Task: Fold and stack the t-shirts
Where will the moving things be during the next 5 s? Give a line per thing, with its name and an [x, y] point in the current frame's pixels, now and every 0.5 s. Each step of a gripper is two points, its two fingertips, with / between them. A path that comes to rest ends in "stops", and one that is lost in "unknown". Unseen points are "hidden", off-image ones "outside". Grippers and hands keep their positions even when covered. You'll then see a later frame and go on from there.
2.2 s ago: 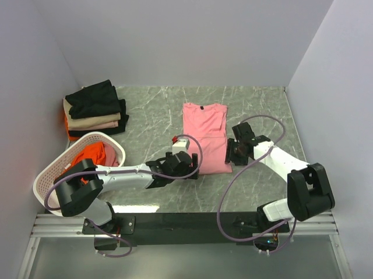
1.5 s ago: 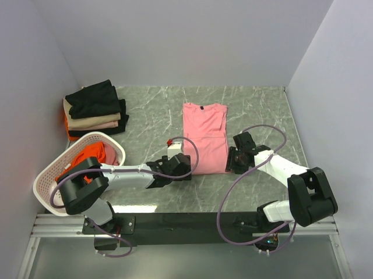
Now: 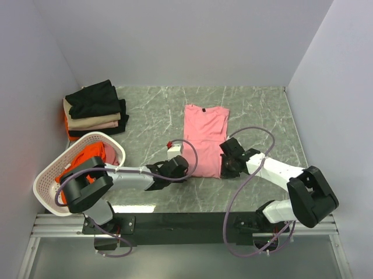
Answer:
pink t-shirt: [205, 142] [202, 155] [203, 167] [204, 172] [206, 176] [207, 176] [207, 174] [206, 172] [207, 170] stops
robot's left gripper: [186, 174]/[186, 174] [183, 191]/[183, 191] [182, 199]/[182, 199] [181, 199]/[181, 199] [182, 189]/[182, 189] [186, 175]/[186, 175] [185, 159]/[185, 159] [186, 157]/[186, 157] [186, 156]/[186, 156] [180, 152]/[189, 151] [175, 151]/[189, 148]
robot's right gripper: [222, 177]/[222, 177] [224, 187]/[224, 187] [224, 200]/[224, 200] [224, 204]/[225, 204] [227, 194]/[227, 194] [231, 177]/[231, 177] [229, 162]/[229, 162] [225, 157]/[225, 157] [224, 156]/[224, 156] [221, 146]/[229, 146] [217, 145]/[227, 145]

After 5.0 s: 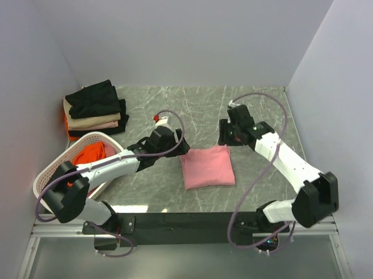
pink t-shirt: [208, 168] [208, 168] [208, 169] [209, 168] [206, 166] [188, 152] [167, 128] [141, 102] [121, 82] [101, 85] [95, 93]
robot's left gripper: [175, 149]/[189, 147] [177, 168]/[189, 164] [182, 173]/[193, 168] [193, 174]/[201, 170] [197, 170]/[197, 170] [173, 151]/[173, 151] [156, 120]/[156, 120] [137, 93]/[137, 93] [116, 73]/[116, 73] [90, 78]/[90, 78] [77, 94]/[77, 94]
robot's right gripper: [218, 143]/[229, 143] [206, 174]/[215, 173] [205, 178]/[214, 178] [204, 178]/[214, 178] [204, 178]/[215, 178] [204, 158]/[216, 157] [201, 157]/[213, 156] [199, 163]/[210, 161] [199, 166]/[210, 165] stops

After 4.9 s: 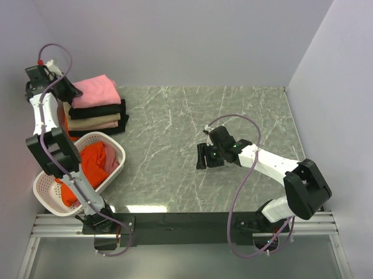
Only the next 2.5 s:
pink t-shirt: [96, 92] [87, 97] stops
robot's left gripper: [82, 93]/[82, 93] [73, 100]/[73, 100] [77, 103]/[85, 98] [66, 99]/[85, 89] [100, 125]/[120, 116] [129, 142]/[148, 137]
robot's right gripper: [197, 168]/[208, 166] [194, 171]/[205, 168] [193, 172]/[204, 169] [196, 169]/[208, 166] [210, 147]/[223, 146] [219, 139]/[233, 139]

